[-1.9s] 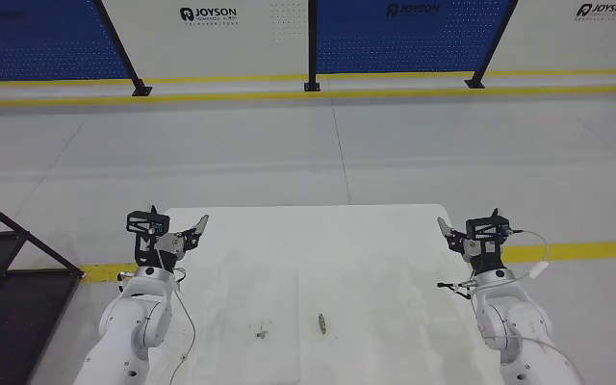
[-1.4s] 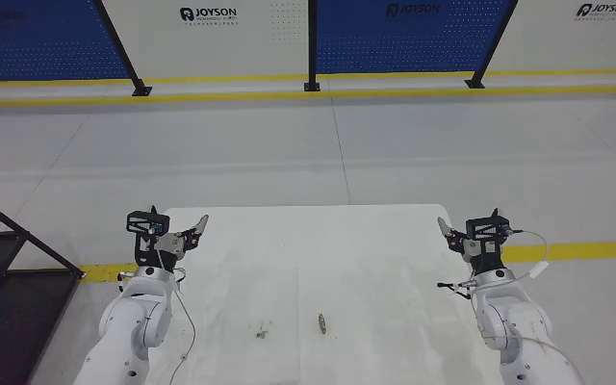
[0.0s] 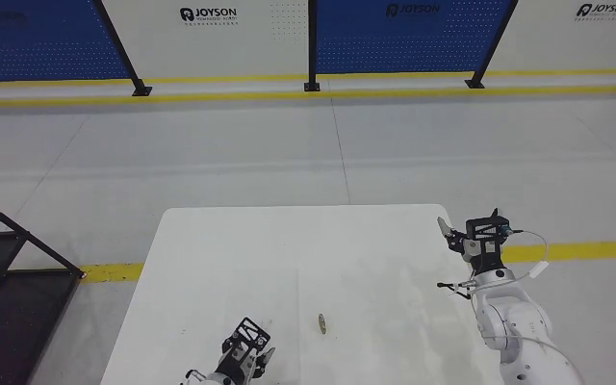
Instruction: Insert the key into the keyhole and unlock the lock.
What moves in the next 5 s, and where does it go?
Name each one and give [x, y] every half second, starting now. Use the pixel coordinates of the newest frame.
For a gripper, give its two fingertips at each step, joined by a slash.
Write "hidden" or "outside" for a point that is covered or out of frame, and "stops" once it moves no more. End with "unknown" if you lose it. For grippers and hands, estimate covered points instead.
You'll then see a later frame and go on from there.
silver key: hidden hidden hidden hidden hidden [259, 318] [248, 316] [238, 314] [234, 311] stops
robot's left gripper: [239, 323]/[277, 355] [248, 323]/[277, 345] [261, 329]/[268, 335] [263, 331]/[264, 331] [262, 330]/[263, 330] [272, 319]/[272, 319] [243, 315]/[243, 315] [233, 313]/[233, 313] [234, 308]/[234, 309] [227, 308]/[227, 309] [227, 308]/[227, 309]
robot's right gripper: [436, 220]/[498, 213] [436, 220]/[498, 213] [436, 220]/[498, 213] [436, 220]/[498, 213] [436, 220]/[498, 213] [436, 220]/[498, 213] [414, 243]/[472, 227] [359, 296]/[402, 259] [334, 325]/[367, 279] [315, 349]/[348, 301] [311, 365]/[342, 313]

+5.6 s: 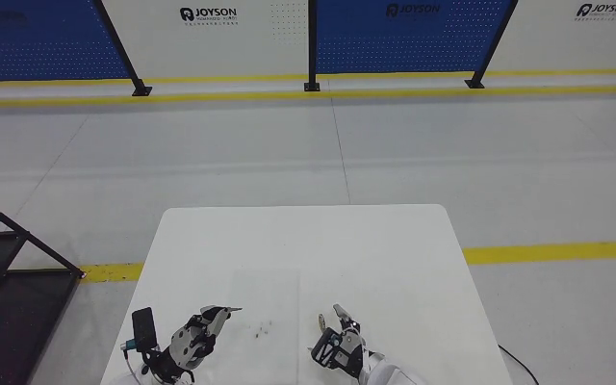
silver key: [232, 309] [232, 309] [233, 308] [240, 304] [246, 301] [259, 295] [280, 296] [287, 295] [288, 293] stops
brass padlock: [322, 323] [322, 323] [320, 319] [317, 303] [314, 303] [318, 299] [323, 286] [319, 286] stops
robot's left gripper: [227, 308]/[227, 309] [227, 308]/[227, 309] [227, 308]/[227, 309] [234, 302]/[234, 302] [236, 301]/[236, 301] [251, 294]/[251, 294] [271, 294]/[271, 295] [279, 293]/[279, 293] [280, 290]/[280, 291] stops
robot's right gripper: [308, 352]/[340, 304] [312, 331]/[327, 309] [317, 315]/[317, 314] [313, 301]/[314, 300] [311, 304]/[311, 303] [313, 296]/[313, 294] [320, 281]/[319, 280] [314, 281]/[314, 280] stops

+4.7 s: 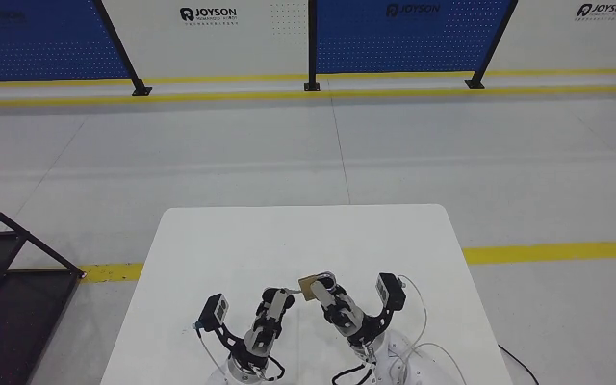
silver key: [291, 292] [291, 290] [285, 285] [282, 280] [292, 280] [297, 278] [299, 277] [302, 277] [306, 278] [307, 285] [305, 289]
brass padlock: [315, 286] [315, 284] [323, 279] [331, 274] [329, 271] [327, 272] [325, 273] [323, 273] [326, 274] [326, 279] [323, 282]
robot's left gripper: [283, 290]/[283, 290] [283, 290]/[283, 290] [269, 280]/[269, 281] [272, 279]/[272, 280] [285, 279]/[285, 279] [289, 276]/[289, 276] [290, 276]/[290, 276] [295, 277]/[295, 277] [288, 267]/[286, 298] [288, 273]/[285, 308] [295, 283]/[294, 294]
robot's right gripper: [311, 281]/[311, 280] [310, 278]/[310, 277] [332, 268]/[331, 267] [325, 270]/[325, 269] [327, 264]/[327, 263] [323, 265]/[323, 265] [322, 267]/[322, 266] [317, 267]/[317, 267] [324, 266]/[324, 265] [323, 276]/[323, 276] [320, 275]/[320, 274]

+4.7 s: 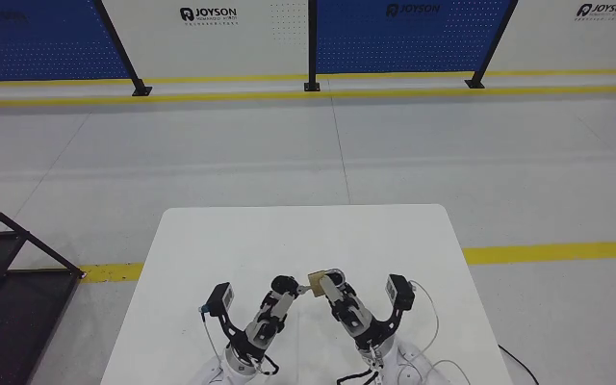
silver key: [306, 289] [304, 289] [302, 290] [300, 291] [300, 293] [300, 293] [298, 293] [297, 293] [298, 291] [286, 311] [281, 322]
brass padlock: [324, 282] [322, 282] [318, 283] [314, 285] [313, 285] [311, 286] [310, 286] [311, 285] [309, 282] [291, 300] [284, 311]
robot's left gripper: [291, 277]/[289, 299] [295, 285]/[294, 293] [295, 291]/[295, 291] [293, 292]/[293, 292] [298, 294]/[298, 294] [299, 295]/[300, 296] [297, 295]/[298, 295] [299, 296]/[299, 297] [276, 288]/[302, 316] [167, 279]/[227, 315] [164, 277]/[223, 310]
robot's right gripper: [321, 275]/[321, 275] [318, 275]/[318, 274] [313, 276]/[313, 276] [308, 279]/[308, 279] [306, 280]/[306, 279] [304, 281]/[305, 281] [303, 281]/[304, 280] [304, 280]/[304, 280] [312, 271]/[313, 270] [282, 299]/[283, 298] [264, 321]/[283, 306]

